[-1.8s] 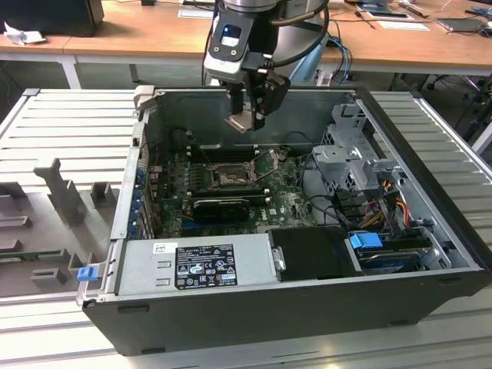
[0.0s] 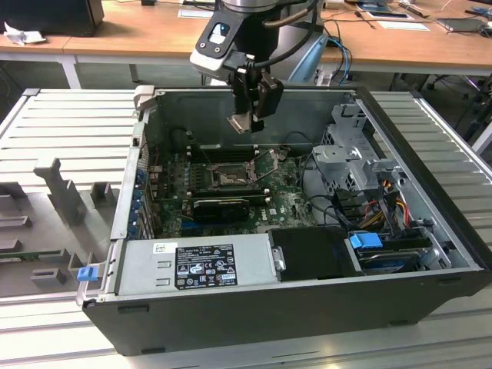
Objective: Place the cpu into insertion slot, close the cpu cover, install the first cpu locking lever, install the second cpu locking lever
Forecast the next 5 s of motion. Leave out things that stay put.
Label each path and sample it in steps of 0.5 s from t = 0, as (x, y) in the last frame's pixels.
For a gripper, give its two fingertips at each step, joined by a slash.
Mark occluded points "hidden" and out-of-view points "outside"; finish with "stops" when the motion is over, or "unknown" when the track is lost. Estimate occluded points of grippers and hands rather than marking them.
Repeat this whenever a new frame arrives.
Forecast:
silver CPU chip: (245, 122) (246, 123) (246, 123) (247, 124) (248, 126) (247, 129) (247, 131) (247, 133) (247, 135) (247, 137) (247, 139)
gripper: (255, 131)/(243, 116) (255, 132)/(244, 117) (254, 133)/(245, 117) (254, 134)/(246, 118) (252, 137)/(248, 121) (252, 139)/(248, 123) (252, 141)/(248, 125) (251, 144)/(247, 127) (251, 146)/(247, 130) (251, 148)/(247, 131) (251, 150)/(247, 134)

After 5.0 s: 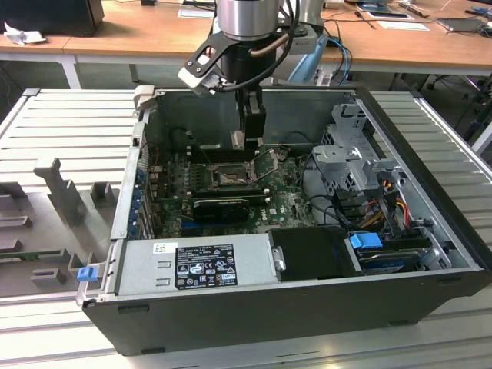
silver CPU chip: (247, 139) (247, 141) (246, 145) (246, 148) (245, 152) (245, 154) (245, 156) (245, 157) (244, 158) stops
gripper: (251, 150)/(247, 134) (250, 152)/(248, 135) (249, 154)/(249, 137) (248, 158)/(248, 142) (248, 162)/(247, 145) (248, 165)/(246, 148) (248, 167)/(246, 150) (247, 168)/(245, 151) (247, 170)/(245, 153) (247, 170)/(245, 154) (244, 175)/(242, 158)

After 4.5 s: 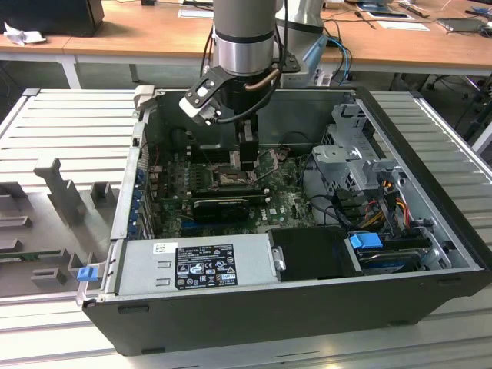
silver CPU chip: (244, 160) (244, 162) (243, 163) (242, 165) (241, 167) (239, 168) (238, 168) (237, 169) stops
gripper: (247, 170)/(245, 154) (244, 175)/(242, 158) (243, 178)/(241, 161) (243, 177)/(241, 161) (242, 178)/(240, 161) (242, 179)/(240, 163) (241, 179)/(239, 163) (238, 179)/(236, 164) stops

